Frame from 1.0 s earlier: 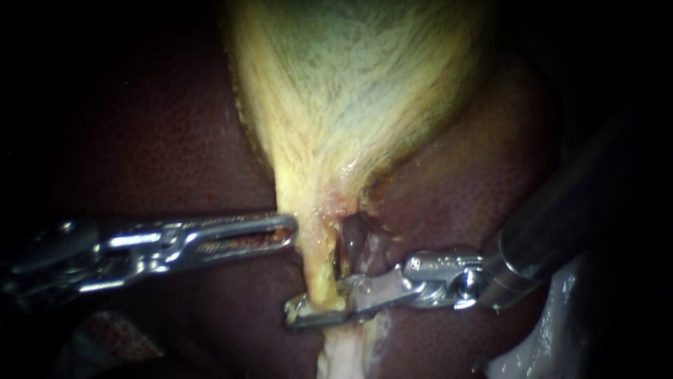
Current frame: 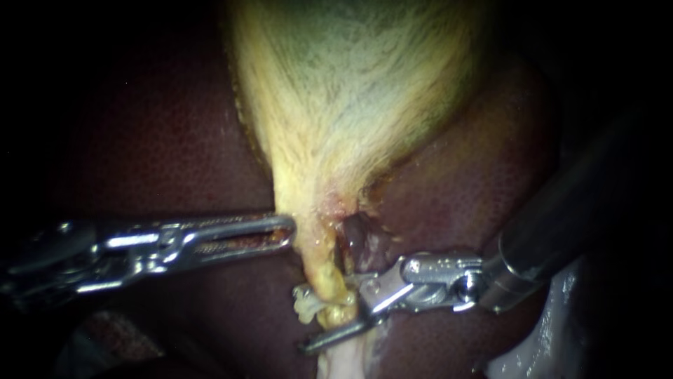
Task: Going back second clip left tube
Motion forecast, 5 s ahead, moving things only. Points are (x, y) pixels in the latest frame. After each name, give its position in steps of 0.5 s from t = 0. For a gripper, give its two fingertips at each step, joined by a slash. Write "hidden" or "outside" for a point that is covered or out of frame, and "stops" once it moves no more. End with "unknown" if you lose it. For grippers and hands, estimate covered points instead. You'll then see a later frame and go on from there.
white surgical clip: (320, 300) (314, 300) (309, 300) (306, 299) (308, 297) (315, 300) (314, 308) (321, 303) (321, 305) (323, 303) (326, 301)
left gripper: (293, 224)/(292, 236) (293, 224)/(292, 236) (294, 224)/(292, 236) (294, 224)/(293, 236) (294, 224)/(293, 236) (294, 224)/(293, 236) (296, 224)/(294, 236) (292, 224)/(291, 236) (292, 224)/(291, 236) (304, 220)/(303, 232) (324, 218)/(323, 229)
right gripper: (296, 292)/(302, 348) (288, 293)/(294, 350) (282, 293)/(288, 351) (277, 290)/(288, 348) (280, 286)/(293, 344) (284, 278)/(297, 336) (269, 282)/(282, 340) (333, 256)/(317, 323) (377, 248)/(388, 313) (402, 223)/(412, 291) (407, 221)/(417, 289)

